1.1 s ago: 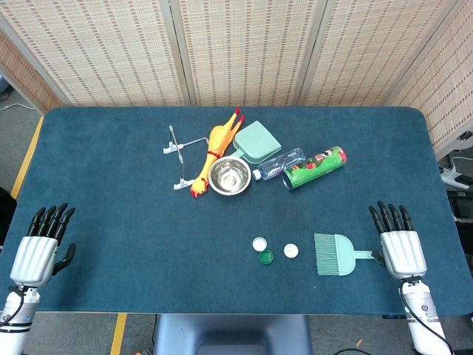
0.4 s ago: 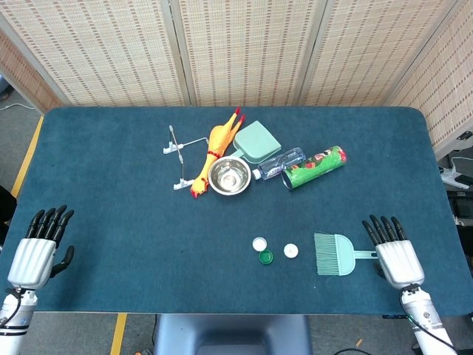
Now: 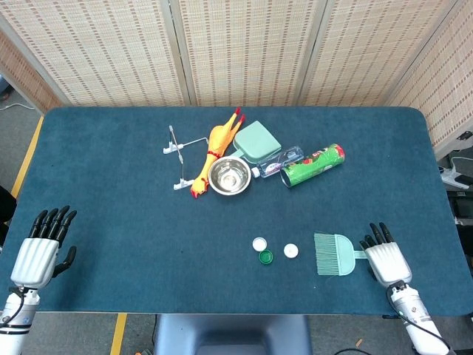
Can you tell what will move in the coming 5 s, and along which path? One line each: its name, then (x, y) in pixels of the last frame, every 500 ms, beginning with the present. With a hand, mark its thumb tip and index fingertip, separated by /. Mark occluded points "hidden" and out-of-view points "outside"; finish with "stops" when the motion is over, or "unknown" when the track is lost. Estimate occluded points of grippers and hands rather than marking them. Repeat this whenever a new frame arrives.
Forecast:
mint green hand brush: (340, 254) (340, 254) (340, 254) (339, 254) (338, 252) (336, 241) (303, 240) (267, 244) (269, 244) (294, 238) (323, 232)
white bottle cap: (259, 244) (259, 244) (259, 244) (259, 244) (259, 244) (259, 244) (259, 244) hidden hidden hidden (270, 233)
right robot hand: (368, 265)/(361, 242) (365, 261)/(358, 240) (363, 259)/(354, 239) (362, 259)/(353, 239) (362, 256)/(352, 237) (360, 246)/(351, 226) (326, 240)/(313, 222) (288, 236)/(272, 225) (293, 235)/(281, 223) (317, 230)/(307, 220) (347, 224)/(339, 214)

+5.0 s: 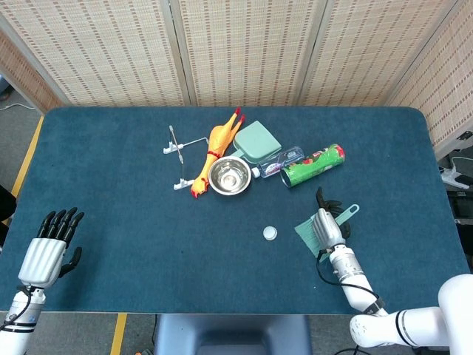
mint green hand brush: (323, 232) (355, 222) (344, 216) (280, 225) (274, 221) (304, 210) (340, 205) (338, 206) (311, 214) (333, 211) (357, 209)
white bottle cap: (270, 233) (266, 234) (266, 234) hidden hidden (288, 227) (311, 223) (311, 223) hidden hidden hidden
left robot hand: (79, 248)/(84, 213) (83, 248)/(87, 214) (83, 248)/(89, 213) (81, 248)/(85, 213) (80, 248)/(84, 214) (81, 249)/(86, 215) (84, 250)/(90, 216) (85, 251)/(92, 217) (81, 253)/(87, 219) (82, 254)/(89, 220) (92, 251)/(98, 217)
right robot hand: (347, 224)/(339, 214) (379, 216)/(372, 206) (373, 211)/(365, 198) (307, 218)/(296, 205) (298, 214)/(288, 204) (325, 205)/(317, 196) (363, 200)/(355, 189) (363, 201)/(356, 190) (335, 207)/(327, 196) (356, 206)/(348, 196) (383, 205)/(375, 194)

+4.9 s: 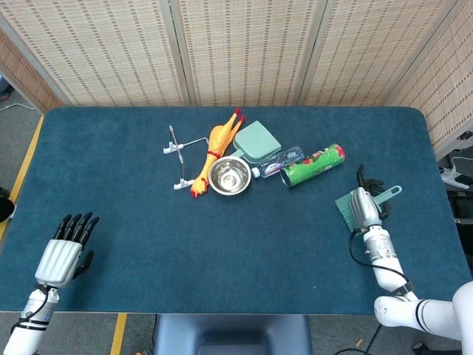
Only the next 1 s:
mint green hand brush: (363, 208) (342, 214) (287, 244)
right robot hand: (387, 203)/(379, 193) (372, 209)/(363, 195) (309, 238)/(296, 226)

